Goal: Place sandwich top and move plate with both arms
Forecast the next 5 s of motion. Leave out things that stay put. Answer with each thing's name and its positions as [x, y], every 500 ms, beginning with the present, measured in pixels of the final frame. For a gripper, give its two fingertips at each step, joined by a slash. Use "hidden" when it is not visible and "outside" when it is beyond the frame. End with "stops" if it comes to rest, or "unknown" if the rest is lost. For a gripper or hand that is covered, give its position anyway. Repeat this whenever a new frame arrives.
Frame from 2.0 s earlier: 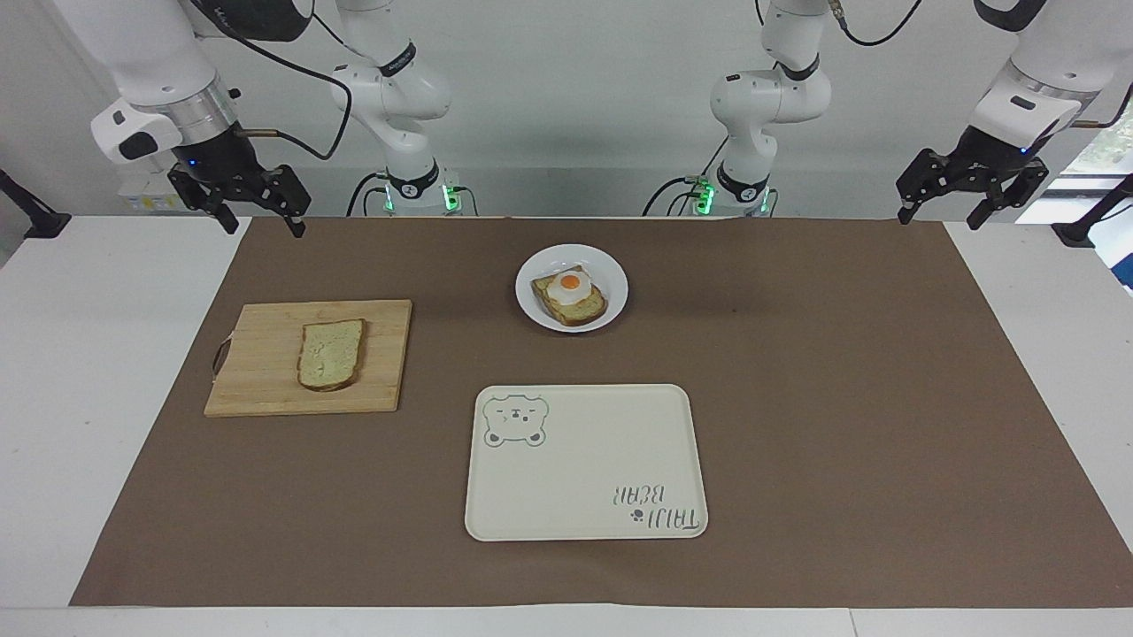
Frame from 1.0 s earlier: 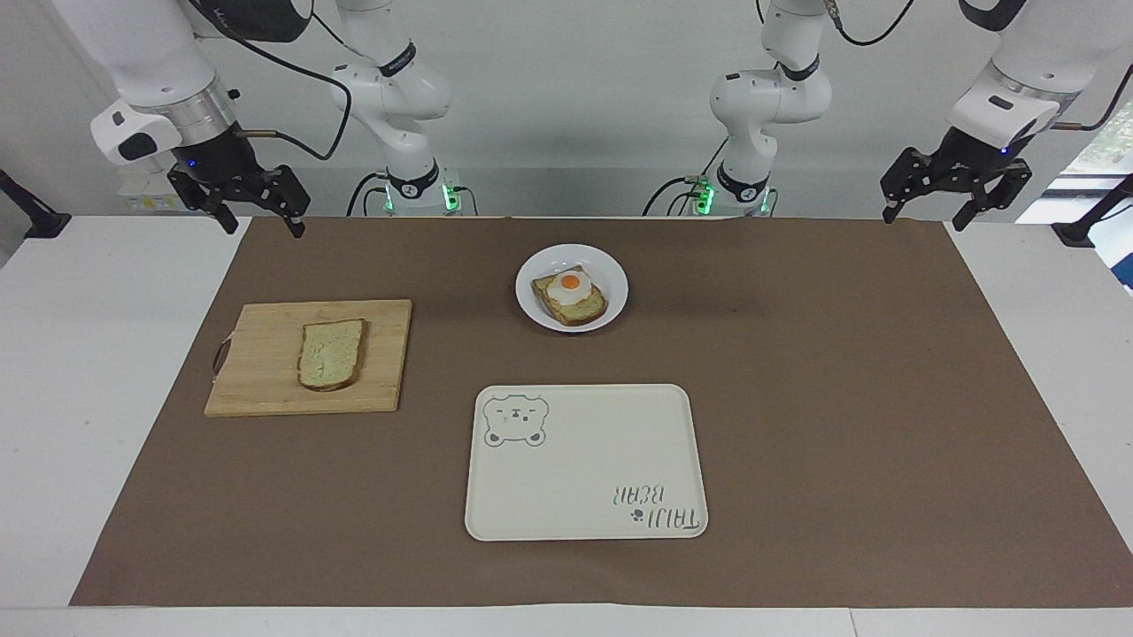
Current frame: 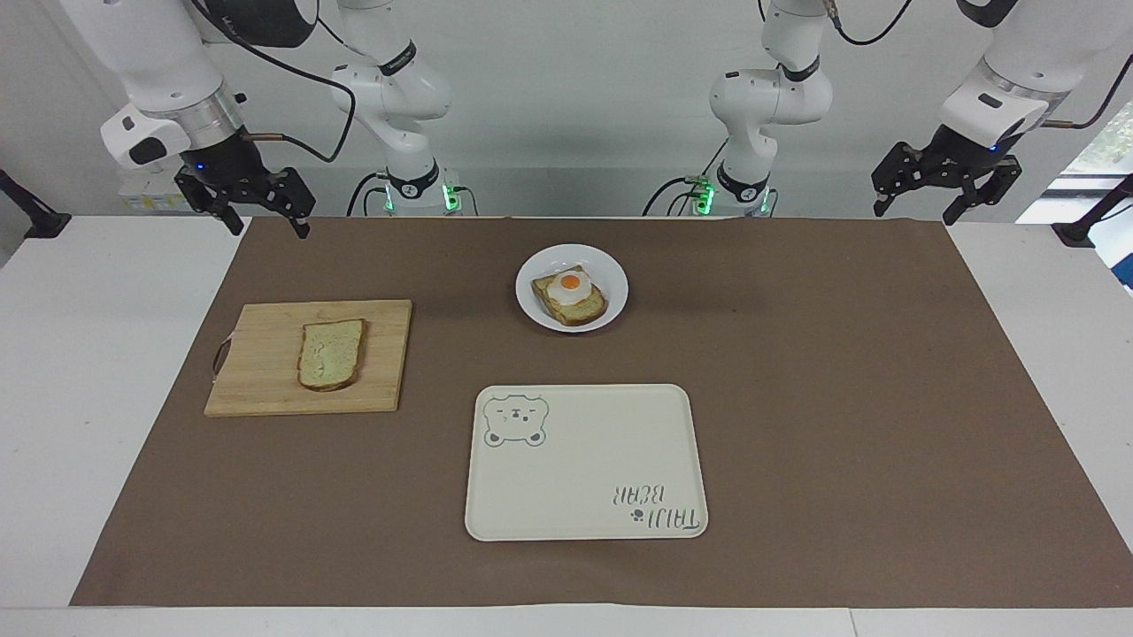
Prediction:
plain bread slice: [331, 354] [331, 354] [331, 354] [331, 354] [331, 354] [331, 354] [331, 354] [331, 354] [335, 347] [356, 327] [412, 315]
robot's right gripper: [240, 231]/[302, 234] [245, 254]/[308, 252] [257, 304]/[317, 298] [257, 336]/[312, 331] [272, 363]/[315, 358] [275, 370]/[307, 366] [285, 370]/[314, 367] [303, 369]/[309, 368] [303, 358]/[308, 357] [313, 332]/[317, 331] [381, 331]/[385, 330]

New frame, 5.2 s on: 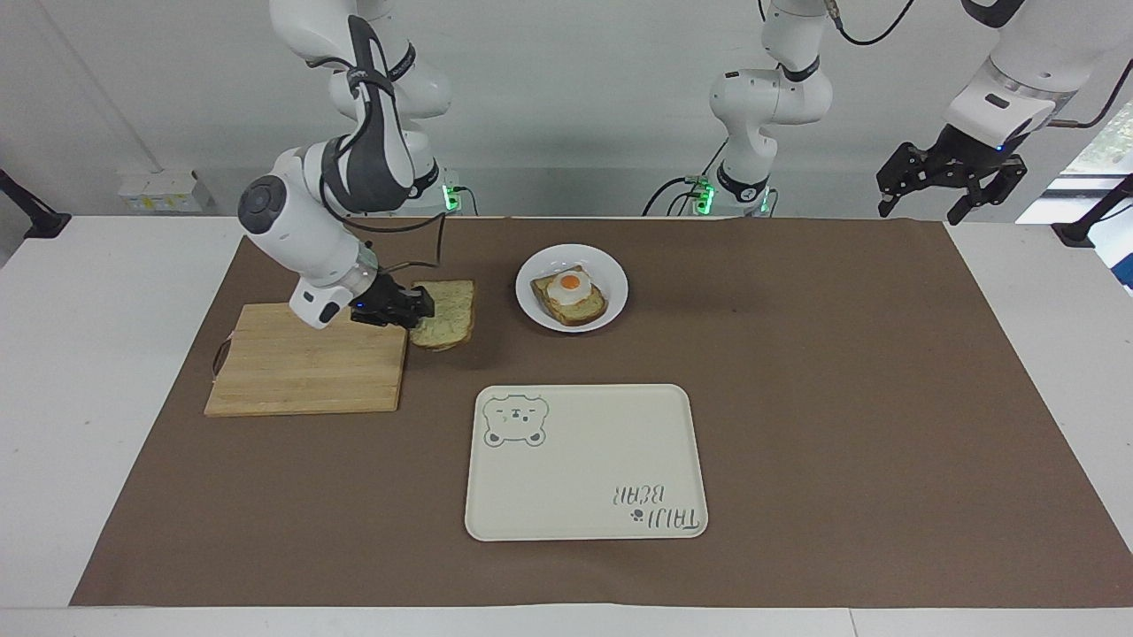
plain bread slice: [443, 313] [522, 299] [563, 290] [573, 286] stops
robot's left gripper: [887, 211]/[951, 218] [887, 211]/[951, 218] [887, 211]/[951, 218] [887, 211]/[951, 218] [888, 211]/[952, 218] [856, 208]/[917, 221] [766, 220]/[812, 243] [680, 255]/[717, 276] [643, 266]/[674, 287] [613, 271]/[635, 285] [611, 277]/[631, 287]
robot's right gripper: [413, 327]/[417, 326] [495, 314]/[498, 313] [538, 304]/[542, 302] [549, 308]/[562, 300] [507, 312]/[551, 288] [434, 331]/[484, 312] [313, 326]/[371, 319] [270, 256]/[331, 260] [262, 230]/[324, 235] stops

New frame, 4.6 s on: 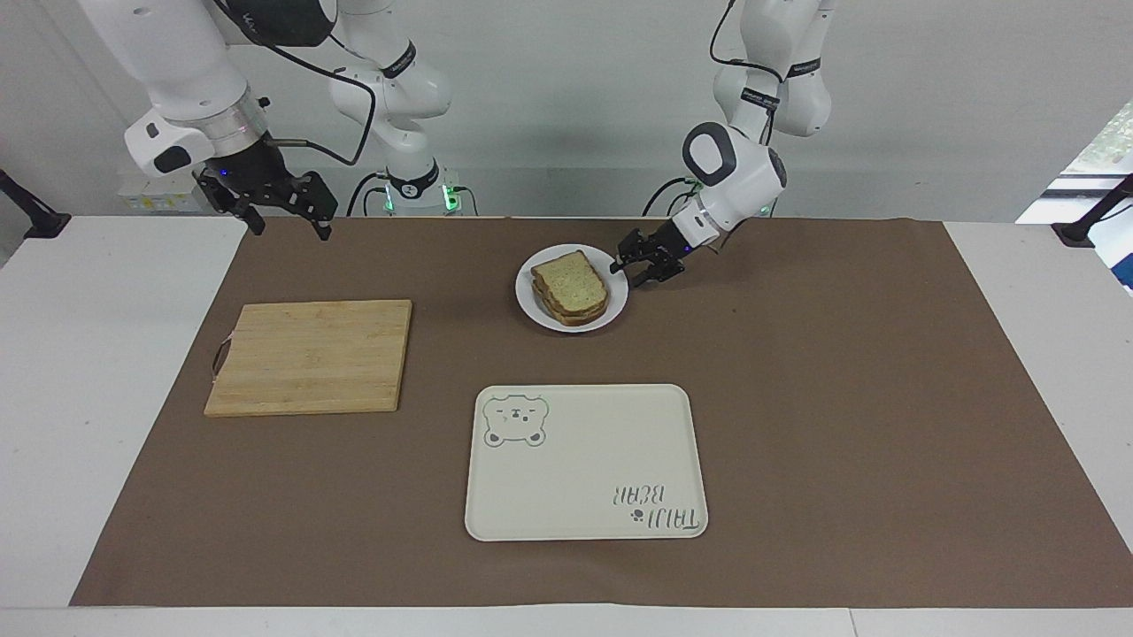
plain bread slice: [570, 283] [570, 283] [570, 283] [568, 283] [568, 283] [591, 291] [608, 321] [608, 377] [594, 422] [582, 450] [588, 462]
round white plate: [572, 288] [572, 288] [572, 288] [570, 288] [570, 288] [591, 295] [608, 325] [609, 381] [597, 426] [585, 453] [590, 462]
toast with fried egg: [570, 296] [570, 296] [570, 296] [568, 296] [568, 296] [589, 304] [605, 333] [605, 390] [593, 434] [582, 460] [587, 470]
robot's left gripper: [611, 272]/[632, 285] [610, 277]/[629, 287] [603, 274]/[620, 282] [608, 277]/[611, 278] [609, 278]/[612, 279] [627, 289]/[629, 290] [669, 312]/[670, 314] [669, 379]/[670, 380] [637, 416]/[639, 417] [639, 438]/[640, 439] [669, 442]/[684, 450]

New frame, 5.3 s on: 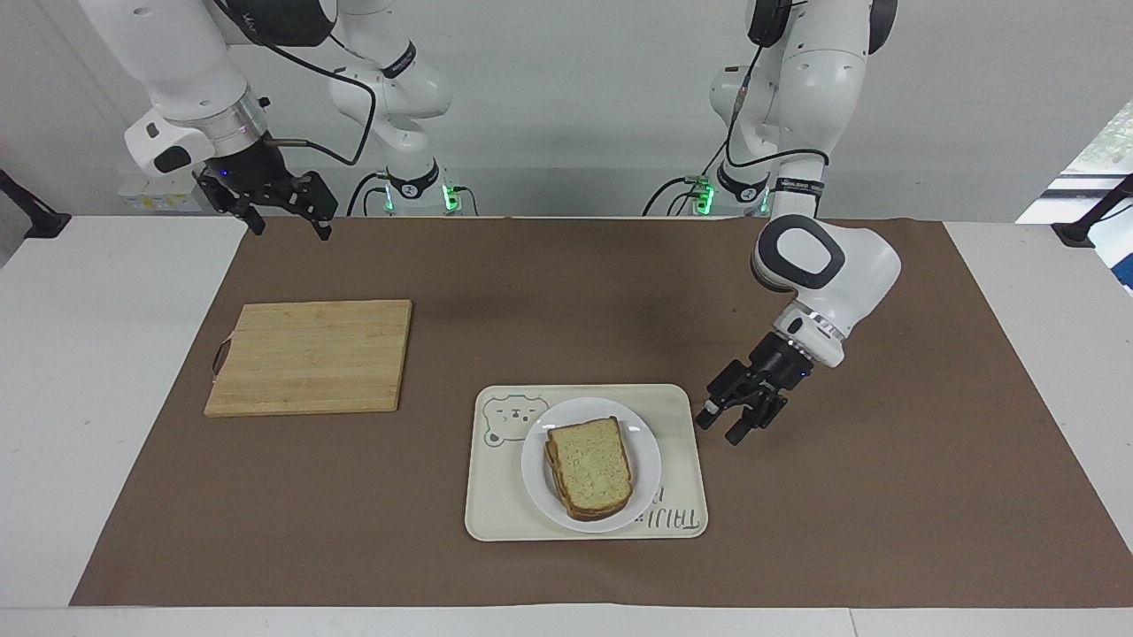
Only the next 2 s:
robot's left gripper: [703, 427]/[729, 441] [748, 417]/[787, 435] [863, 357]/[920, 375] [928, 271]/[995, 288] [948, 186]/[1014, 201]

